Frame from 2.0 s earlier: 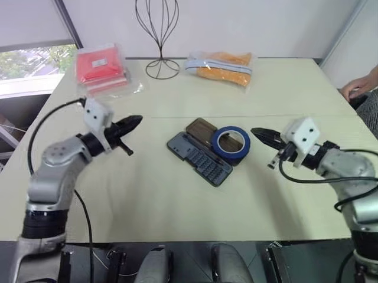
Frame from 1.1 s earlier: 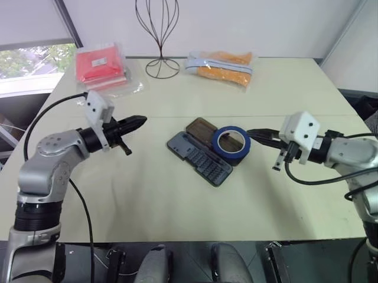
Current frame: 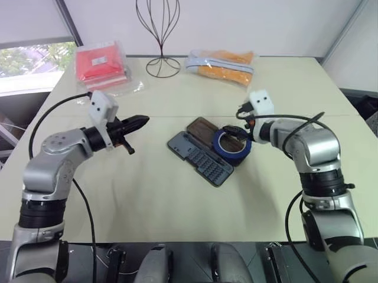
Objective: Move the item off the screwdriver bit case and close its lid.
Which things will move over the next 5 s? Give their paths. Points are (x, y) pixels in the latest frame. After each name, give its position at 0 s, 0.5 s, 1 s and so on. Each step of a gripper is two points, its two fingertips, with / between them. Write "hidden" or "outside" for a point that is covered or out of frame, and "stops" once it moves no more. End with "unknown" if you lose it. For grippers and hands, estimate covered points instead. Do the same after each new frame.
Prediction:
blue tape roll: (231, 142) (231, 142) (237, 137) (247, 130) (289, 126) (324, 135) hidden hidden hidden (335, 150) (335, 150)
screwdriver bit case with tinted lid: (208, 152) (208, 152) (208, 152) (208, 152) (206, 151) (204, 150) (204, 150) (204, 150) (204, 150) (204, 150) (199, 149)
left gripper: (149, 117)/(149, 119) (148, 118)/(148, 120) (150, 118)/(151, 120) (151, 118)/(151, 120) (153, 118)/(153, 120) (154, 119)/(155, 121) (155, 120)/(156, 122) (156, 121)/(156, 123) stops
right gripper: (222, 128)/(243, 113) (232, 135)/(253, 125) (243, 136)/(249, 133) (252, 129)/(258, 126) (291, 126)/(297, 123) (325, 135)/(337, 134) (300, 127)/(326, 124) (248, 120)/(275, 108) (230, 145)/(249, 128) (234, 152)/(247, 140) (235, 152)/(240, 147)

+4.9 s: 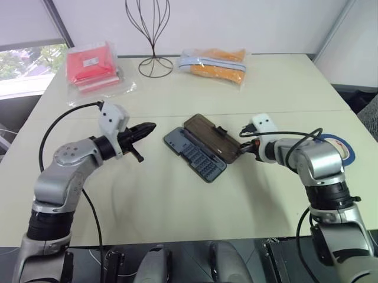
screwdriver bit case with tinted lid: (203, 148) (184, 155) (184, 156) (184, 156) (184, 156) (184, 156) (184, 157) (182, 157) (182, 157) (185, 159) (192, 165)
right gripper: (237, 153)/(243, 147) (224, 149)/(228, 146) (214, 140)/(218, 131) (213, 137)/(222, 125) (217, 146)/(226, 137) (220, 155)/(230, 149) (218, 154)/(229, 153) (214, 157)/(226, 162) (213, 155)/(219, 162) (216, 155)/(217, 160) (221, 156)/(220, 154)

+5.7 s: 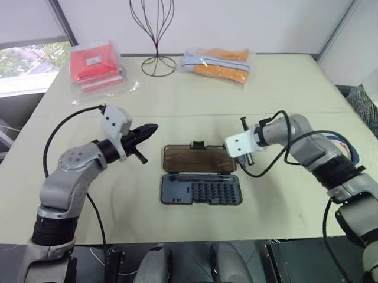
blue tape roll: (340, 153) (340, 153) (340, 153) (340, 153) (340, 153) (340, 153) (339, 153) (338, 153) (337, 154) (334, 153) (331, 153)
screwdriver bit case with tinted lid: (201, 175) (204, 181) (206, 183) (207, 183) (206, 183) (206, 183) (206, 183) (206, 183) (206, 183) (204, 182) (201, 181)
left gripper: (157, 124)/(158, 126) (158, 124)/(158, 125) (159, 122)/(159, 124) (163, 134)/(163, 135) (170, 160)/(170, 162) (177, 186)/(177, 188) (181, 195)/(180, 197) (181, 194)/(181, 196) (182, 192)/(182, 194) (181, 190)/(181, 192) (177, 185)/(177, 187)
right gripper: (229, 158)/(225, 147) (231, 163)/(226, 151) (232, 167)/(229, 154) (229, 165)/(228, 149) (221, 158)/(224, 139) (213, 152)/(219, 129) (208, 151)/(215, 129) (209, 153)/(215, 138) (209, 155)/(215, 148) (209, 156)/(214, 152) (213, 160)/(213, 154)

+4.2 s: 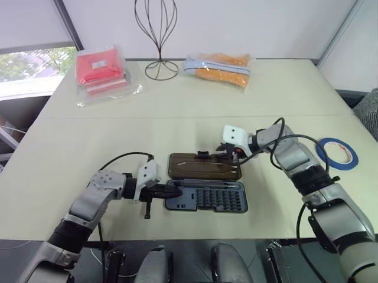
screwdriver bit case with tinted lid: (206, 183) (203, 182) (200, 180) (201, 177) (201, 175) (202, 175) (203, 177) (204, 185) (205, 189) stops
left gripper: (182, 192)/(182, 194) (180, 189)/(180, 190) (175, 183)/(175, 185) (161, 155)/(162, 157) (164, 145)/(164, 146) (181, 154)/(181, 156) (182, 155)/(182, 157) (185, 177)/(184, 179) (187, 189)/(186, 191) (194, 181)/(193, 183) (203, 170)/(202, 171)
right gripper: (209, 156)/(216, 150) (209, 157)/(213, 154) (216, 162)/(212, 153) (215, 163)/(212, 147) (216, 163)/(212, 142) (223, 160)/(223, 137) (240, 150)/(246, 127) (249, 142)/(258, 120) (239, 158)/(246, 135) (221, 183)/(225, 166) (204, 203)/(205, 198)

